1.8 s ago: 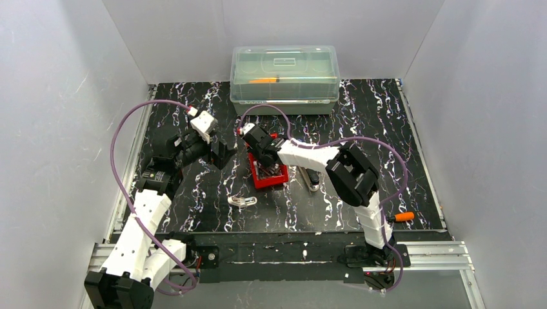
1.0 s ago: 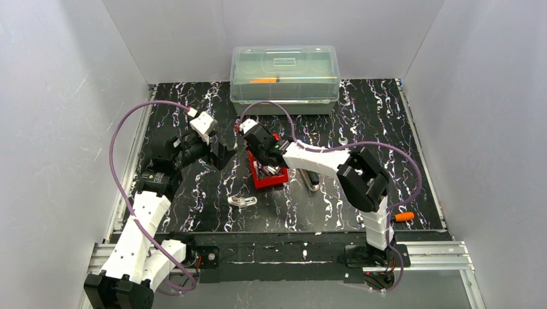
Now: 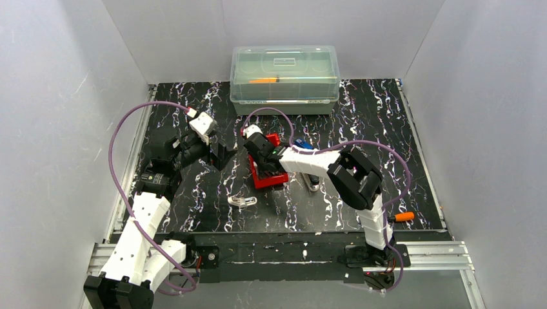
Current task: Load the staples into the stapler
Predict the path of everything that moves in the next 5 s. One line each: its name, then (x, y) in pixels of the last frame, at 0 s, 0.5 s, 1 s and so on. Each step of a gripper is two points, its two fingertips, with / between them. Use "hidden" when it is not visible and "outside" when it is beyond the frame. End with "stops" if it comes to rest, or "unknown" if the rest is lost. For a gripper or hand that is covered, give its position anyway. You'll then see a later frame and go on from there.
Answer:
left gripper: (238, 151)/(221, 170) (238, 152)/(221, 171) (238, 154)/(221, 172) (238, 154)/(221, 172) (238, 154)/(221, 172) (238, 154)/(221, 173) (238, 155)/(221, 174) (238, 155)/(221, 174) (238, 156)/(221, 175) (242, 164)/(223, 180) (249, 155)/(237, 175)
right gripper: (262, 172)/(268, 172) (262, 172)/(268, 171) (262, 167)/(269, 167) (262, 166)/(268, 165) (262, 159)/(267, 159) (262, 160)/(267, 160) (263, 161)/(267, 162) (263, 163)/(267, 164) (264, 157)/(267, 159) (265, 146)/(268, 150) (264, 152)/(267, 156)

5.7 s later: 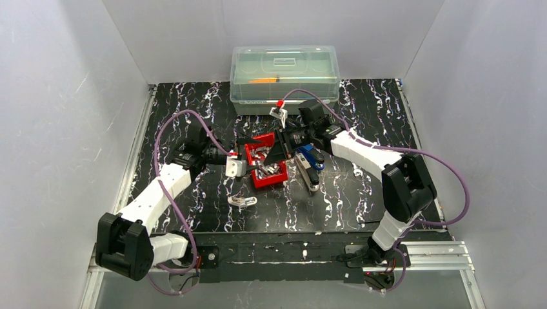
left gripper: (260, 141)/(259, 167) (261, 153)/(258, 168) (261, 160)/(259, 165) (261, 161)/(260, 166) (261, 160)/(259, 165) (260, 159)/(258, 166) (260, 155)/(254, 170) (261, 154)/(254, 171) (261, 159)/(258, 168) (262, 160)/(260, 164) (263, 152)/(260, 157)

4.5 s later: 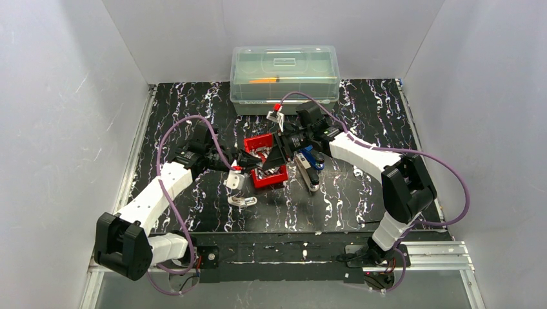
strip of staples: (262, 166) (267, 158) (265, 156) (262, 157) (262, 157) (262, 157) (266, 160) (267, 159) (264, 154) stops
left gripper: (262, 160)/(260, 165) (263, 152)/(260, 157) (264, 151)/(260, 156) (263, 151)/(260, 155) (264, 151)/(260, 155) (264, 151)/(261, 155) (262, 157)/(260, 161) (262, 157)/(259, 162) (263, 148)/(260, 155) stops
right gripper: (262, 166)/(263, 168) (267, 158)/(269, 161) (265, 156)/(267, 159) (261, 158)/(263, 160) (262, 158)/(263, 160) (262, 158)/(264, 160) (266, 158)/(268, 161) (267, 157)/(269, 160) (265, 152)/(267, 156) stops

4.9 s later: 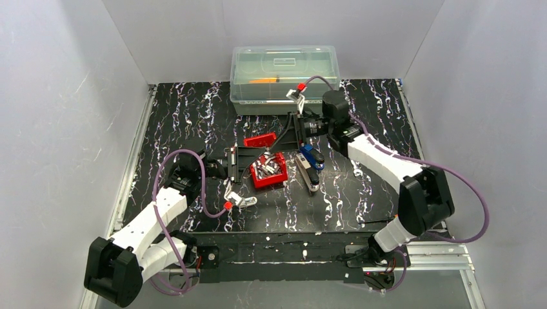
left gripper: (268, 149)/(264, 153) (265, 151)/(262, 156) (267, 153)/(263, 157) (267, 154)/(264, 158) (267, 154)/(263, 158) (267, 154)/(263, 158) (266, 152)/(262, 157) (264, 150)/(261, 155) (222, 136)/(237, 175) (218, 160)/(226, 202) (225, 179)/(226, 208)

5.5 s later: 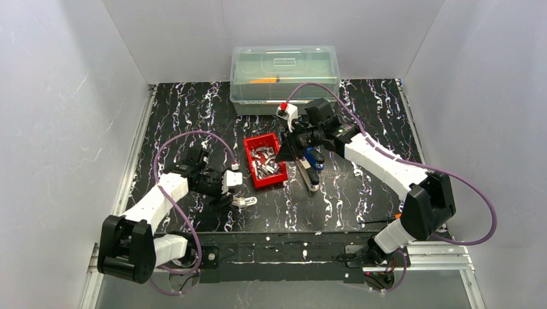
small white stapler: (242, 201) (242, 199) (243, 194) (247, 183) (250, 179) (252, 178) stops
strip of staples: (275, 160) hidden hidden (263, 172) (263, 173) (262, 174) stops
left gripper: (231, 194)/(226, 209) (234, 194)/(231, 203) (237, 190)/(235, 198) (241, 179)/(239, 187) (243, 174)/(241, 182) (245, 171)/(242, 180) stops
right gripper: (275, 159)/(277, 161) (273, 166)/(276, 169) (270, 175)/(272, 178) (264, 174)/(266, 177) (262, 172)/(264, 175) (261, 173)/(263, 176) stops

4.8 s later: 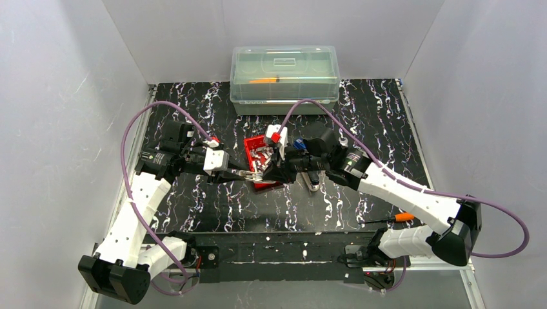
right gripper: (261, 177)/(262, 180) (262, 177)/(264, 180) (262, 178)/(264, 182) (262, 179)/(263, 183) (263, 179)/(265, 184) (266, 181)/(276, 188) (270, 182)/(287, 190) (275, 177)/(286, 183) (279, 172)/(284, 176) (280, 168)/(283, 171) (278, 165)/(280, 168)

